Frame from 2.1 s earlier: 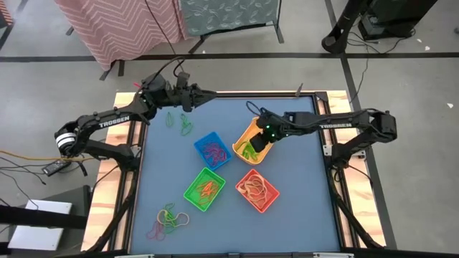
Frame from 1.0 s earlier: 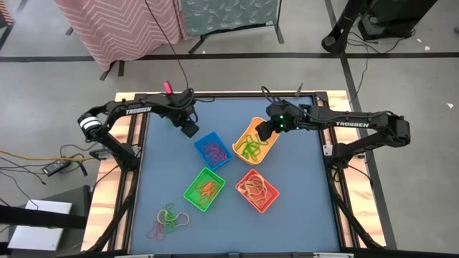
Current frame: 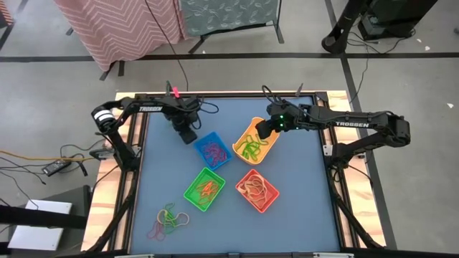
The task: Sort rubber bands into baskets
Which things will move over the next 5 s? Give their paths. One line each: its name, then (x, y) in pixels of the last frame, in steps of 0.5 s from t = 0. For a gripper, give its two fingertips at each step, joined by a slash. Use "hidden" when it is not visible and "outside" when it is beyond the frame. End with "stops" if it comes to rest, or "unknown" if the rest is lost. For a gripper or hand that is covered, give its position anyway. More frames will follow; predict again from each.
robot's left gripper: (184, 134)/(185, 136) (201, 114)/(201, 114) (235, 132)/(235, 132) (249, 149)/(250, 152) (224, 126)/(228, 134) (187, 121)/(194, 126) (183, 118)/(190, 124) (185, 123)/(190, 128) (191, 120)/(191, 120) (190, 118)/(190, 119) (190, 114)/(193, 120)
robot's right gripper: (255, 127)/(264, 123) (255, 128)/(263, 124) (254, 103)/(260, 100) (264, 87)/(270, 84) (263, 88)/(269, 85) (263, 88)/(270, 85) (262, 88)/(269, 84) (262, 88)/(269, 85) (261, 90)/(267, 87) (261, 90)/(267, 87) (256, 93)/(263, 91)

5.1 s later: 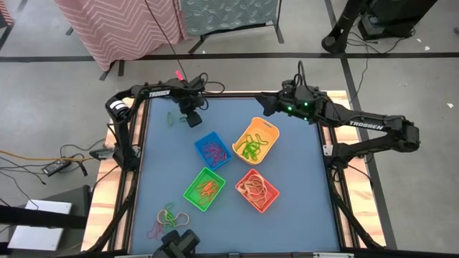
green rubber band: (184, 120) (184, 120) hidden hidden (254, 149) stops
robot's left gripper: (190, 114)/(193, 121) (189, 117)/(192, 122) (208, 107)/(208, 107) (250, 136)/(250, 136) (256, 144)/(256, 146) (244, 137)/(247, 145) (198, 105)/(206, 109) (171, 117)/(180, 120) (172, 125)/(177, 127) (190, 114)/(190, 114) (234, 126)/(234, 126)
robot's right gripper: (255, 95)/(261, 93) (251, 99)/(257, 96) (252, 99)/(258, 96) (264, 85)/(269, 82) (267, 83)/(272, 80) (266, 85)/(271, 82) (265, 89)/(270, 86) (266, 86)/(271, 84) stops

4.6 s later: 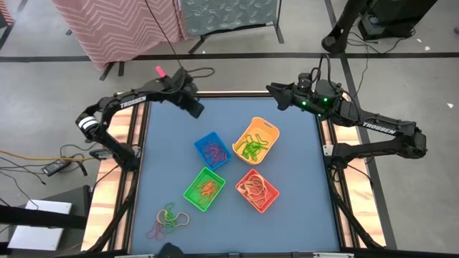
green rubber band: (170, 217) (170, 217) (170, 217) (170, 217) (170, 217) (170, 217) (170, 217) (180, 206) (203, 180) (227, 153) (259, 144)
robot's left gripper: (198, 109)/(198, 109) (240, 134)/(240, 134) (255, 142)/(255, 144) (240, 145)/(243, 154) (193, 168)/(195, 179) (171, 189)/(168, 200) (172, 193)/(170, 204) (168, 189)/(168, 190) (172, 155)/(172, 155) (229, 143)/(229, 143) (258, 138)/(258, 140)
robot's right gripper: (266, 86)/(271, 84) (267, 84)/(273, 82) (266, 87)/(271, 85) (264, 92)/(268, 87) (260, 119)/(260, 115) (259, 153)/(258, 148) (259, 164)/(258, 157) (259, 166)/(258, 159) (259, 166)/(258, 158) (262, 148)/(260, 140) (264, 147)/(262, 139)

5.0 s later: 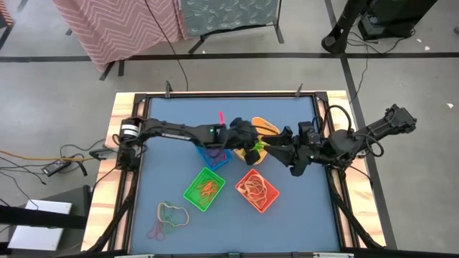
green rubber band: (259, 144) (258, 141) (256, 137) stops
green rubber band: (168, 226) (168, 226) (168, 226) hidden hidden hidden hidden hidden (196, 179) (215, 168) (234, 157)
robot's left gripper: (258, 138)/(258, 140) (248, 136)/(253, 145) (205, 185)/(205, 197) (167, 219)/(162, 230) (172, 213)/(167, 222) (174, 210)/(169, 218) (172, 214)/(170, 218) (168, 212)/(168, 212) (201, 162)/(201, 162) (252, 139)/(252, 139) (252, 137)/(254, 144)

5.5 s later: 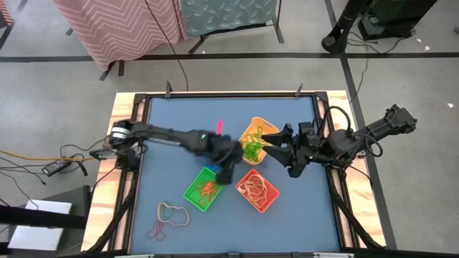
green rubber band: (167, 210) (167, 210) (167, 210) hidden hidden hidden hidden (201, 173) (216, 166) (241, 155) (255, 148)
green basket: (204, 189) (204, 189) (204, 189) (204, 189) (204, 189) (204, 189) (209, 182) (210, 178) stops
robot's left gripper: (232, 158)/(232, 170) (183, 183)/(182, 194) (173, 190)/(170, 200) (171, 195)/(167, 205) (172, 190)/(169, 198) (170, 177)/(169, 180) (169, 173)/(169, 173) (173, 157)/(173, 157) (230, 147)/(230, 147) (250, 140)/(251, 143) (235, 147)/(238, 158)

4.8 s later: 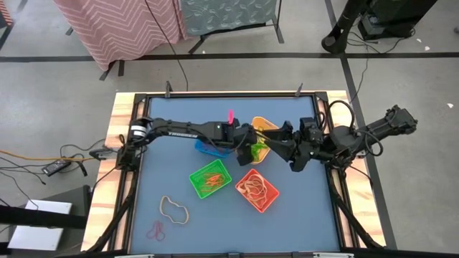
beige rubber band: (174, 210) (174, 210) (174, 210) (174, 210) (197, 181) (241, 176) (261, 183) (263, 186) (260, 190) stops
robot's left gripper: (245, 138)/(249, 146) (210, 175)/(211, 187) (181, 198)/(178, 208) (178, 203)/(177, 205) (191, 181)/(191, 181) (246, 169)/(246, 169) (258, 180)/(258, 180) (258, 184)/(258, 186) (255, 181)/(256, 192) (228, 167)/(227, 182) (166, 213)/(164, 226)
robot's right gripper: (265, 142)/(262, 133) (264, 142)/(262, 132) (263, 144)/(261, 133) (263, 144)/(261, 133) (264, 143)/(262, 132) (268, 134)/(266, 124) (271, 133)/(268, 122) (271, 133)/(268, 122) (270, 133)/(268, 122) (270, 134)/(267, 123) (265, 138)/(264, 127)

